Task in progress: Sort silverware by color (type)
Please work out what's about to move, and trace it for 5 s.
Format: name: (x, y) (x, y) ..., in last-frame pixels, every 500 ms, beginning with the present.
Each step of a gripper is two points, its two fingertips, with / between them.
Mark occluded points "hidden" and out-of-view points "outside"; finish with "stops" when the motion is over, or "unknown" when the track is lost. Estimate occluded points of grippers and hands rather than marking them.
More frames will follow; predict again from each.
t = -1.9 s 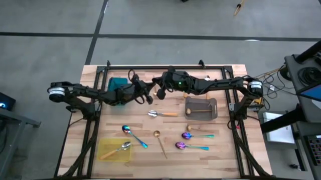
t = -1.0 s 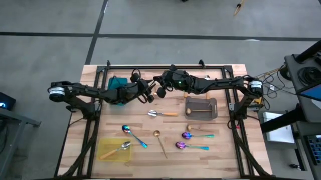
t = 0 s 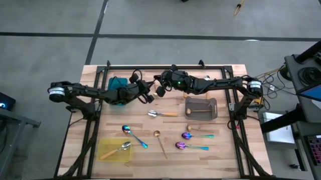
iridescent spoon: (151, 84) (151, 84) (149, 84) (140, 81) (125, 85) (115, 92) (113, 91) (114, 92) stops
robot's left gripper: (153, 82)/(153, 82) (154, 83)/(154, 83) (153, 84)/(153, 84) (142, 80)/(142, 80) (120, 80)/(120, 80) (115, 92)/(115, 92) (112, 93)/(112, 93) (113, 96)/(113, 96) (116, 95)/(116, 95) (116, 94)/(117, 95) (120, 85)/(121, 86)
robot's right gripper: (155, 76)/(155, 76) (155, 77)/(155, 76) (154, 78)/(157, 74) (159, 75)/(162, 70) (165, 77)/(168, 72) (173, 84)/(175, 79) stops

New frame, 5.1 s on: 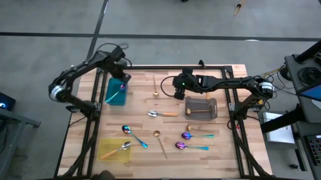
silver spoon with wooden handle: (162, 114) (162, 114) (162, 114) (162, 114) (162, 114) (162, 114) (162, 114) (162, 114) (162, 112) (164, 110) (160, 101)
robot's left gripper: (124, 80)/(125, 81) (141, 75)/(141, 76) (141, 76)/(141, 78) (140, 78)/(141, 80) (135, 81)/(136, 83) (130, 82)/(130, 83) (130, 81)/(130, 83) (130, 80)/(130, 82) (132, 80)/(133, 82) (134, 80)/(134, 82) (140, 82)/(140, 84)
robot's right gripper: (174, 84)/(176, 79) (163, 86)/(165, 82) (162, 86)/(165, 83) (157, 87)/(160, 84) (162, 94)/(166, 90) (164, 111)/(165, 105) (164, 116)/(165, 111) (159, 115)/(160, 110) (160, 114)/(160, 112) (160, 111)/(160, 111) (156, 97)/(156, 97)

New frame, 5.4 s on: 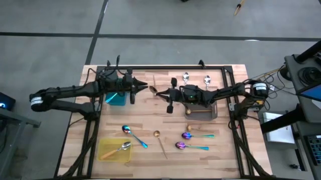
silver spoon with wooden handle: (157, 93) (158, 96) (158, 99) (159, 100) (160, 100) (161, 100) (161, 98) (160, 97) (160, 96) (161, 97) (160, 99)
robot's left gripper: (148, 84)/(148, 86) (154, 97)/(154, 98) (160, 104)/(159, 105) (162, 103)/(161, 103) (162, 102)/(162, 102) (162, 102)/(162, 102) (162, 100)/(162, 100) (163, 99)/(163, 99) (164, 96)/(164, 96) stops
robot's right gripper: (156, 93)/(156, 93) (157, 96)/(157, 96) (157, 100)/(157, 100) (157, 99)/(157, 99) (156, 98)/(156, 98) (156, 98)/(156, 98) (156, 98)/(156, 96) (156, 99)/(156, 95) (156, 99)/(156, 95) (157, 100)/(157, 96) (157, 101)/(157, 98)

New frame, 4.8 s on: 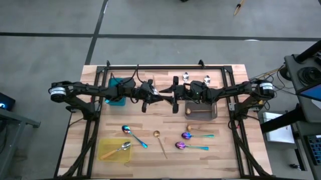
silver spoon with wooden handle: (161, 97) (157, 102) (151, 109) (150, 109) (149, 109) (147, 110) (146, 111) (144, 112) (145, 113) (150, 117) (153, 116)
robot's left gripper: (164, 97)/(163, 98) (164, 95)/(164, 97) (156, 105)/(156, 106) (148, 104)/(148, 108) (147, 107)/(147, 109) (151, 105)/(151, 105) (155, 103)/(155, 103) (149, 113)/(149, 114) (148, 119)/(148, 119) (153, 118)/(153, 118) (154, 118)/(153, 118)
robot's right gripper: (157, 100)/(157, 97) (157, 100)/(157, 97) (163, 103)/(163, 102) (163, 103)/(163, 102) (163, 103)/(163, 101) (164, 101)/(164, 100) (170, 101)/(170, 100) (164, 110)/(164, 108) (153, 119)/(150, 112) (150, 120)/(146, 113) (148, 117)/(148, 117)

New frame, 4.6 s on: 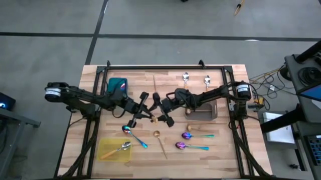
silver spoon with wooden handle: (151, 118) (153, 116) (159, 114) (163, 111) (166, 109) (168, 109) (168, 109) (167, 109) (164, 109) (162, 109) (156, 117)
robot's left gripper: (154, 118)/(153, 118) (154, 117)/(154, 117) (156, 112)/(153, 117) (152, 104)/(151, 111) (155, 104)/(153, 111) (161, 104)/(161, 110) (166, 103)/(165, 109) (165, 105)/(165, 107) (163, 106)/(163, 107) (162, 107)/(162, 108) (157, 116)/(157, 117)
robot's right gripper: (150, 121)/(146, 113) (148, 116)/(148, 116) (154, 116)/(153, 116) (169, 115)/(169, 115) (177, 114)/(177, 114) (177, 116)/(177, 116) (173, 116)/(174, 116) (173, 116)/(174, 116) (171, 112)/(171, 111) (168, 110)/(170, 107) (166, 95)/(166, 90)

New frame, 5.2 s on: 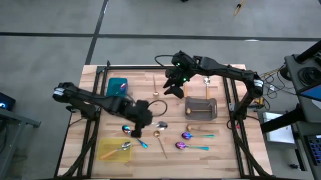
silver spoon with wooden handle: (152, 125) (127, 143) (117, 145) (115, 145) (113, 146) (112, 147) (112, 149) (112, 151) (113, 152) stops
robot's left gripper: (149, 123)/(148, 124) (125, 142)/(125, 144) (114, 143)/(114, 145) (111, 143)/(112, 144) (108, 144)/(109, 145) (106, 148)/(107, 149) (108, 150)/(109, 152) (108, 149)/(109, 151) (108, 149)/(109, 151) (109, 151)/(111, 156) (127, 145)/(128, 150)
robot's right gripper: (165, 94)/(164, 89) (164, 105)/(162, 99) (161, 113)/(158, 106) stops

